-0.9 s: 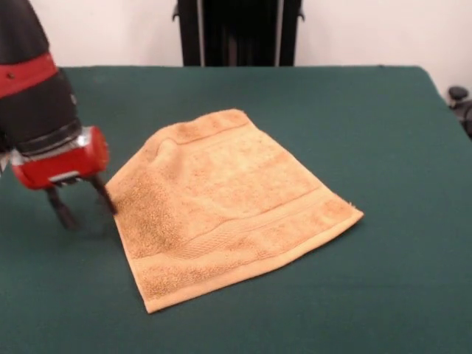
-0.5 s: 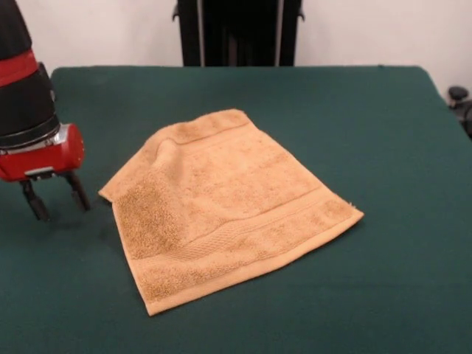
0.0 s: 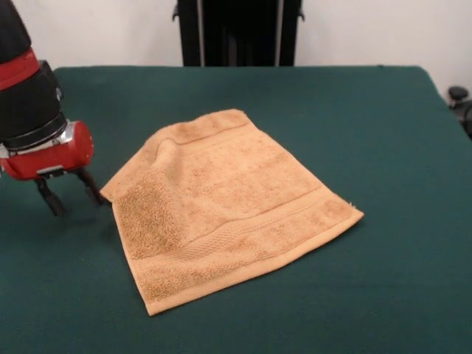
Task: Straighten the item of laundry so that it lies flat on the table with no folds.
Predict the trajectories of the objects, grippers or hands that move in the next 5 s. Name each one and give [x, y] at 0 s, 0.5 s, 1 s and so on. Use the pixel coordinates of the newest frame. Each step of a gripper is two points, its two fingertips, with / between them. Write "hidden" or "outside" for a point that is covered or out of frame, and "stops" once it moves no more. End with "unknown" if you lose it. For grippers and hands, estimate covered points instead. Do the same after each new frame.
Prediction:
orange towel: [218, 208] [218, 208] [218, 208] [218, 208] [219, 207] [217, 208] [205, 209] [198, 209] stops
gripper: [93, 207]/[65, 213] [130, 189]/[107, 197] [128, 189]/[106, 197] [128, 190]/[109, 197] [118, 194]/[118, 194] [111, 194]/[111, 194] [61, 182]/[61, 182] [55, 178]/[55, 178] [68, 177]/[44, 178] [67, 178]/[42, 179] [27, 144]/outside

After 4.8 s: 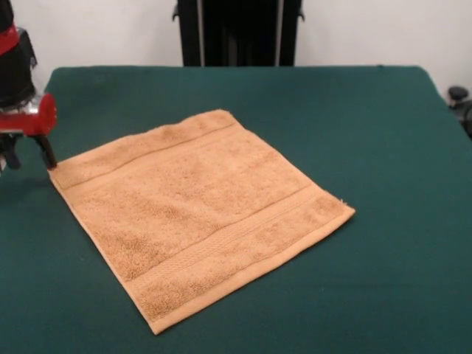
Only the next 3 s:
gripper: [37, 156]/[9, 154] outside outside [18, 87]/outside [3, 78]/outside [17, 75]/outside [26, 77]/outside

